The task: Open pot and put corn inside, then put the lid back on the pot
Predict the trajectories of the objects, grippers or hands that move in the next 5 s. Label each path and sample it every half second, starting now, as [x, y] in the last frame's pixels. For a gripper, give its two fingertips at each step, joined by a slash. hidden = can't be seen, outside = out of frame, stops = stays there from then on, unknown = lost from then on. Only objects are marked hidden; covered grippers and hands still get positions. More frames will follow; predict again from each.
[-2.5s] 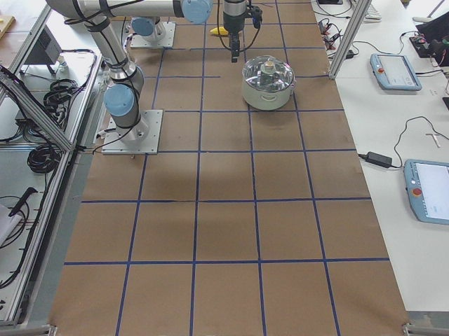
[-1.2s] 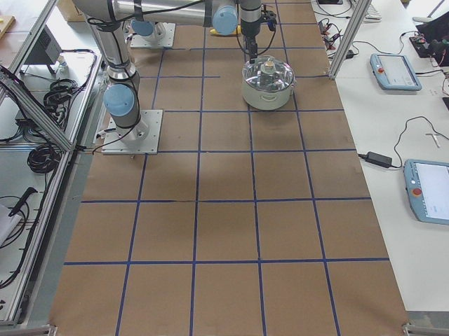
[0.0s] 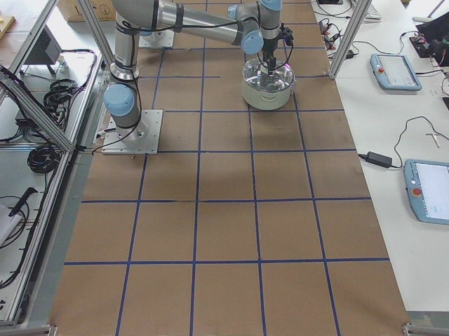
glass pot lid: [268, 73] [268, 73] [268, 73] [268, 73] [268, 73] [267, 73] [266, 73] [258, 68] [250, 63] [227, 70] [219, 73]
robot's left gripper: outside outside outside outside outside outside outside/[242, 2] outside/[241, 7] [233, 16]/[233, 24] [230, 28]/[230, 36] [230, 32]/[229, 36]
robot's right gripper: [265, 63]/[270, 75] [266, 64]/[270, 76] [269, 62]/[273, 74] [267, 60]/[272, 71] [267, 63]/[271, 71] [267, 65]/[270, 72] [265, 65]/[268, 71] [265, 59]/[267, 66] [250, 54]/[253, 62] [223, 62]/[224, 69] [219, 64]/[220, 72]

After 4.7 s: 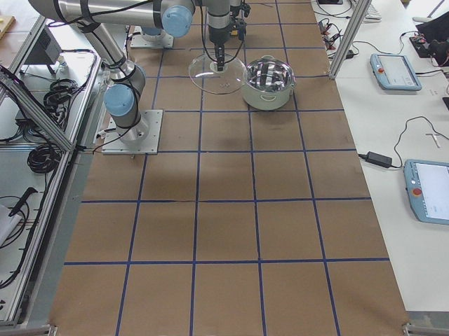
glass pot lid: [218, 73] [220, 73] [222, 73] [225, 73] [227, 73] [227, 73] [227, 73] [227, 73] [228, 73] [240, 71] [256, 69]
yellow corn cob: hidden hidden hidden hidden [268, 43] [270, 50] [272, 58] [270, 70] [267, 83] stops
robot's left gripper: [229, 30]/[229, 37] [231, 32]/[230, 35] [240, 32]/[241, 34] [258, 36]/[259, 38] [274, 45]/[274, 47] [278, 56]/[278, 59] [277, 61]/[277, 64] [277, 58]/[277, 67] [280, 45]/[279, 54] [272, 16]/[270, 25] outside/[249, 6]
robot's right gripper: [220, 63]/[221, 71] [220, 64]/[221, 72] [224, 64]/[226, 71] [228, 63]/[229, 71] [228, 63]/[230, 71] [228, 64]/[229, 71] [228, 64]/[229, 71] [228, 64]/[229, 71] [228, 64]/[230, 71] [242, 65]/[243, 73] [260, 60]/[263, 67]

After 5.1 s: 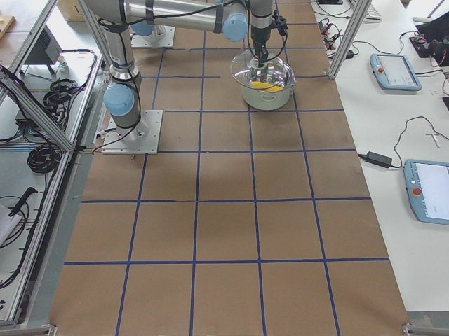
glass pot lid: [260, 69] [265, 70] [270, 71] stops
robot's right gripper: [263, 60]/[266, 67] [271, 60]/[274, 67] [270, 64]/[274, 70] stops

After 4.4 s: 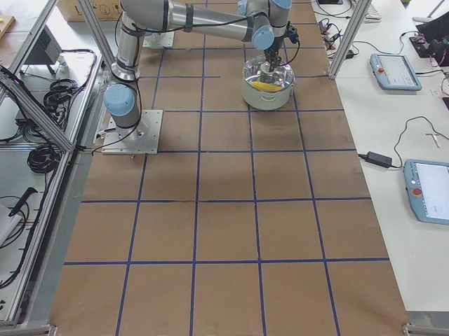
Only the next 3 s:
robot's left gripper: outside/[240, 0] outside/[240, 0] outside/[240, 0] outside/[240, 0] outside outside outside
robot's right gripper: [267, 65]/[271, 72] [268, 64]/[272, 73] [267, 58]/[274, 70] [254, 49]/[260, 62] [235, 50]/[239, 63] [241, 44]/[245, 57] [243, 42]/[246, 57]

